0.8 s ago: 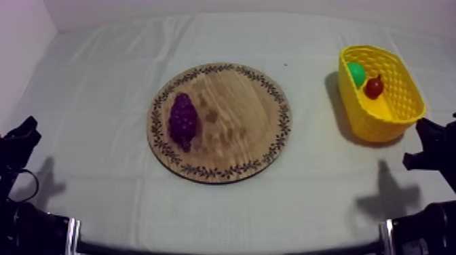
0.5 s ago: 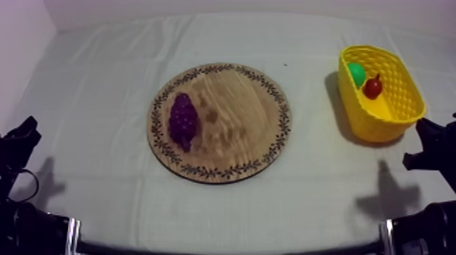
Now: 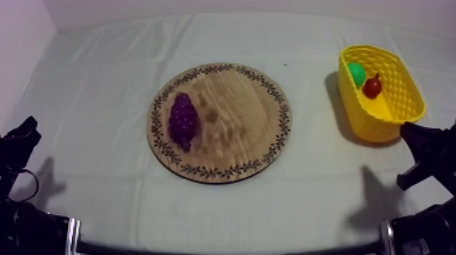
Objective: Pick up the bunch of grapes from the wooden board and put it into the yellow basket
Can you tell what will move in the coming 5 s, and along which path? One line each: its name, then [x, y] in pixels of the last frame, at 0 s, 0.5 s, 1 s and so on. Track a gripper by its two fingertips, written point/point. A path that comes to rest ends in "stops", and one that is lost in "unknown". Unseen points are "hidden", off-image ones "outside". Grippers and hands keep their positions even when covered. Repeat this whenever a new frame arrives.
robot's right gripper: [406, 129]/[407, 129] [392, 97]/[392, 96] [349, 31]/[350, 31] [264, 12]/[265, 11] [210, 40]/[210, 39] [191, 41]/[228, 28] [180, 67]/[229, 48] [176, 102]/[219, 81] [170, 121]/[209, 100] [172, 121]/[206, 104] [180, 119]/[203, 106]

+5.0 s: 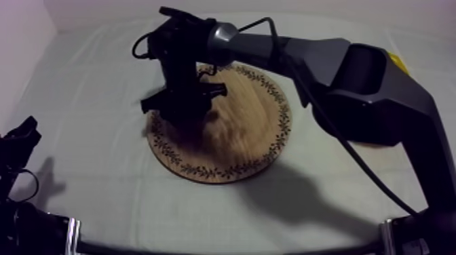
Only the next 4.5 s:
purple grape bunch: [186, 118] [181, 91] [227, 54] [283, 37] [354, 52] [384, 68] [383, 94] [383, 106] stops
robot's right gripper: [180, 119]/[203, 106] [171, 87]/[199, 75] [193, 45]/[224, 36] [279, 28]/[306, 22] [351, 49]/[375, 46] [370, 64]/[393, 62] [361, 85]/[389, 81] [360, 73]/[392, 70] [379, 66]/[394, 64] [395, 106]/[396, 106]

